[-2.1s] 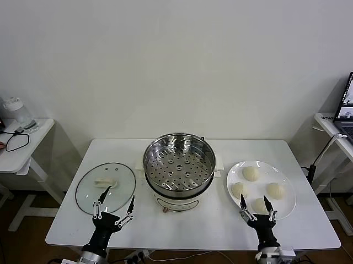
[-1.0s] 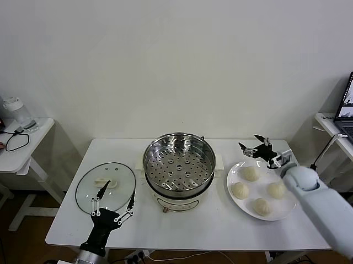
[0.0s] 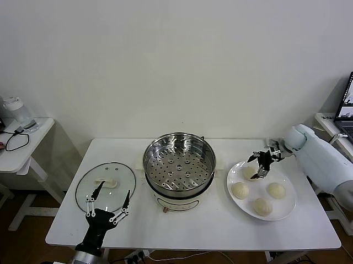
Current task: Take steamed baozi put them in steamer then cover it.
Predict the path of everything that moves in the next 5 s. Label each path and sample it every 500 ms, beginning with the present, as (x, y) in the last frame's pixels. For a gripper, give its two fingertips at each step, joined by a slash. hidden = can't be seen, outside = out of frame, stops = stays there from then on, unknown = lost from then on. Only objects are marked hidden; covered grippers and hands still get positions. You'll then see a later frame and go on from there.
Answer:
white baozi: (251, 173) (251, 173) (250, 173) (246, 155) (211, 134) (188, 141) (179, 149) (176, 153) stops
robot's left gripper: (104, 184)/(130, 193) (103, 184)/(129, 193) (101, 183)/(128, 191) (102, 182)/(129, 191) (103, 181)/(130, 190) (101, 179)/(128, 188) stops
robot's right gripper: (250, 162)/(253, 179) (252, 165)/(257, 181) (250, 165)/(255, 178) (238, 143)/(246, 156) (200, 130)/(214, 139) (177, 141)/(192, 145) (171, 150)/(187, 153) (171, 148)/(190, 153) (212, 130)/(225, 146) (239, 160)/(247, 178) (241, 177)/(249, 195)

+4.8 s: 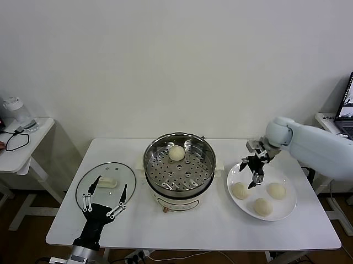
white baozi: (240, 190) (240, 190) (241, 188) (239, 172) (210, 145) (176, 157) (165, 166) (163, 169) stops
robot's right gripper: (241, 173)/(249, 190) (239, 180)/(246, 198) (239, 183)/(245, 198) (239, 156)/(246, 170) (201, 140)/(209, 154) (172, 153)/(180, 166) (161, 161)/(168, 174) (157, 162)/(167, 178) (179, 148)/(190, 166) (241, 150)/(252, 169) (260, 182)/(271, 201)

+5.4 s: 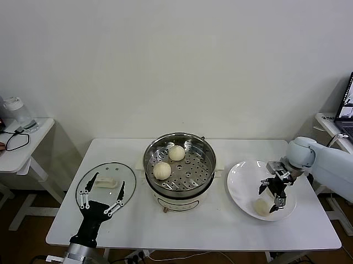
white baozi: (263, 206) (262, 206) (257, 190) (226, 160) (198, 159) (190, 168) (187, 173) (185, 179) stops
robot's right gripper: (260, 194)/(271, 213) (259, 198)/(268, 215) (254, 184)/(262, 198) (218, 145)/(231, 157) (186, 159)/(203, 163) (182, 176)/(198, 175) (179, 183)/(197, 181) (178, 173)/(200, 172) (219, 132)/(234, 148) (268, 153)/(276, 172) (276, 178)/(283, 196)

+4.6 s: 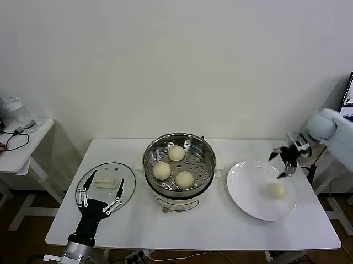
white baozi: (276, 190) (276, 190) (276, 190) (271, 179) (248, 154) (215, 146) (200, 155) (198, 160) (198, 163) stops
robot's left gripper: (96, 173)/(124, 182) (95, 174)/(122, 182) (93, 173)/(121, 182) (93, 173)/(121, 182) (97, 172)/(124, 181) (97, 171)/(125, 180) (96, 171)/(124, 180) (96, 171)/(124, 180) (95, 171)/(123, 180) (93, 170)/(122, 179) (88, 166)/(115, 175)
robot's right gripper: (271, 161)/(278, 179) (276, 179)/(283, 197) (276, 182)/(281, 198) (273, 176)/(278, 190) (245, 143)/(251, 157) (209, 138)/(217, 152) (197, 149)/(206, 162) (195, 154)/(204, 166) (194, 153)/(204, 168) (186, 147)/(196, 165) (178, 101)/(171, 123)

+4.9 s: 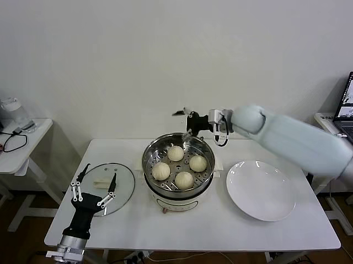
glass lid with white handle: (105, 188) (105, 188) (105, 188) (105, 188) (105, 188) (105, 188) (105, 188) (104, 188) (102, 188) (100, 169) (109, 150)
robot's left gripper: (89, 167)/(117, 176) (85, 164)/(111, 174) (92, 176)/(106, 188) (95, 182)/(102, 194) (98, 177)/(103, 188) (101, 172)/(105, 183) (103, 169)/(107, 180) (102, 171)/(105, 179) (103, 173)/(104, 175) (89, 159)/(90, 161) (97, 131)/(99, 133)
robot's right gripper: (174, 114)/(172, 136) (231, 90)/(210, 101) (269, 136)/(246, 138) (270, 160)/(247, 160) (268, 169)/(246, 169) (268, 172)/(245, 171) (268, 173)/(245, 172) (269, 172)/(246, 172) stops

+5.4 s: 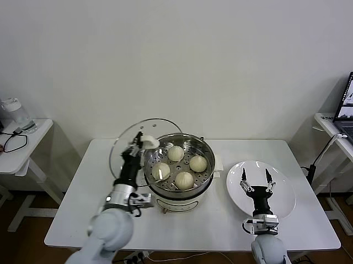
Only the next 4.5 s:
glass lid with white handle: (146, 152) (170, 156) (176, 157) (178, 160) stops
robot's left gripper: (136, 133)/(138, 135) (166, 137)/(167, 139) (175, 138)/(175, 140) (179, 141)/(179, 143) (179, 143)/(179, 145) (180, 145)/(180, 147) (179, 144)/(179, 152) (166, 139)/(171, 156) (129, 134)/(149, 149) (108, 154)/(131, 162)
robot's right gripper: (268, 169)/(245, 169) (267, 171)/(245, 170) (266, 171)/(244, 170) (266, 171)/(244, 170) (267, 170)/(245, 169) (267, 170)/(245, 168) (268, 169)/(246, 168) (268, 169)/(246, 168) (266, 173)/(245, 171) (265, 176)/(244, 174)

